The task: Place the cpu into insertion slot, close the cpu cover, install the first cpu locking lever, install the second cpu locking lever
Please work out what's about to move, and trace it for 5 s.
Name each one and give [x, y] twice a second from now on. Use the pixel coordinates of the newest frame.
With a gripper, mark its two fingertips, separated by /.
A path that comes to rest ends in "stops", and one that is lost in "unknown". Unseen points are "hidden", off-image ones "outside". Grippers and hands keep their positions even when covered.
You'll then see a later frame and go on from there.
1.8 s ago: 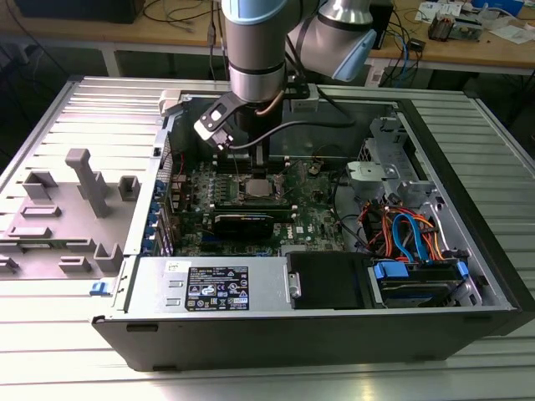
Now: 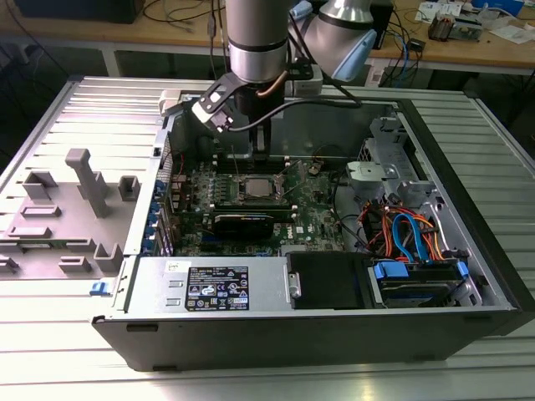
gripper: [260, 165]/[260, 165] [260, 161]/[260, 161] [262, 160]/[261, 160] [265, 160]/[265, 160] [267, 160]/[267, 160] [267, 160]/[267, 160] [268, 160]/[268, 160] stops

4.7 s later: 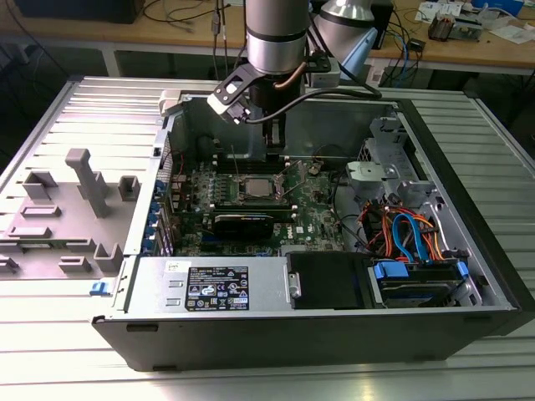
gripper: [272, 160]/[272, 160] [272, 160]/[272, 160] [275, 161]/[275, 160] [279, 161]/[279, 160] [279, 161]/[279, 160] [280, 161]/[280, 160] [281, 161]/[281, 160] [283, 160]/[283, 160] stops

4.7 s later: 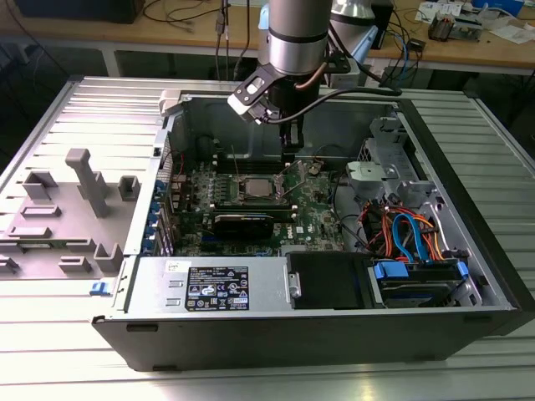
gripper: [287, 160]/[287, 160] [287, 160]/[287, 160] [288, 160]/[288, 160] [291, 161]/[291, 160] [293, 161]/[293, 161] [295, 161]/[295, 161] [295, 161]/[295, 161] [296, 161]/[296, 161] [298, 161]/[298, 161] [305, 162]/[305, 162] [311, 164]/[311, 164]

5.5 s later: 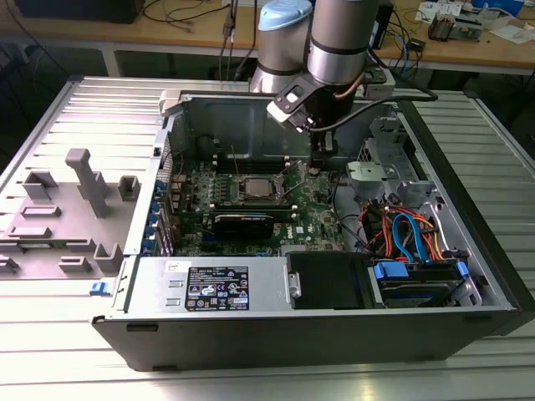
gripper: [315, 166]/[315, 166] [315, 171]/[315, 171] [312, 173]/[311, 172] [308, 172]/[308, 172] [307, 171]/[307, 171] [307, 171]/[307, 171] [307, 171]/[307, 171] [305, 171]/[305, 171] [300, 171]/[300, 171] [295, 171]/[295, 171] [293, 171]/[293, 170]

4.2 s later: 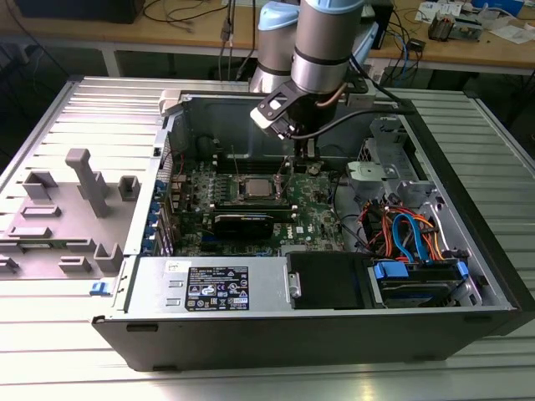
metal CPU cover: [283, 175] [282, 174] [281, 174] [279, 174] [278, 174] [278, 174] [277, 174] [271, 178] [266, 182] [261, 186] [260, 187]
metal CPU locking lever: [287, 184] [285, 183] [284, 183] [283, 182] [282, 182] [280, 182] [279, 182] [276, 183] [273, 183] [271, 184] [268, 185]
gripper: [298, 171]/[298, 171] [294, 171]/[294, 170] [292, 171]/[292, 170] [291, 171]/[291, 170] [291, 171]/[291, 170] [290, 171]/[290, 170] [287, 171]/[287, 170] [283, 171]/[283, 170] [278, 171]/[278, 171] [269, 172]/[269, 171] [261, 175]/[261, 174]

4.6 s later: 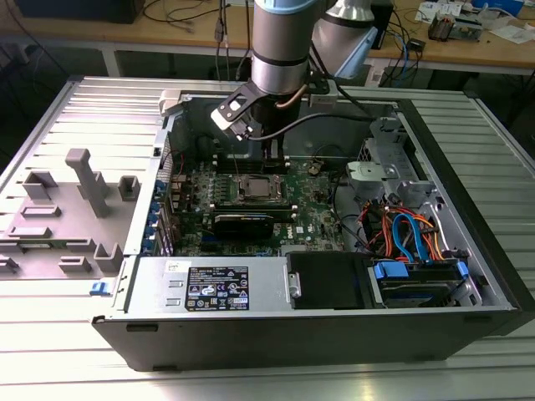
metal CPU locking lever: [270, 184] [267, 185] [264, 187] [261, 188] [260, 191] stops
gripper: [267, 172]/[267, 172] [260, 175]/[260, 175] [254, 177]/[254, 177] [250, 180]/[250, 180] [248, 185]/[248, 185] [248, 187]/[248, 186] [248, 184]/[248, 184] [249, 183]/[249, 183] [253, 183]/[253, 183] [258, 183]/[258, 183] [258, 183]/[258, 183]

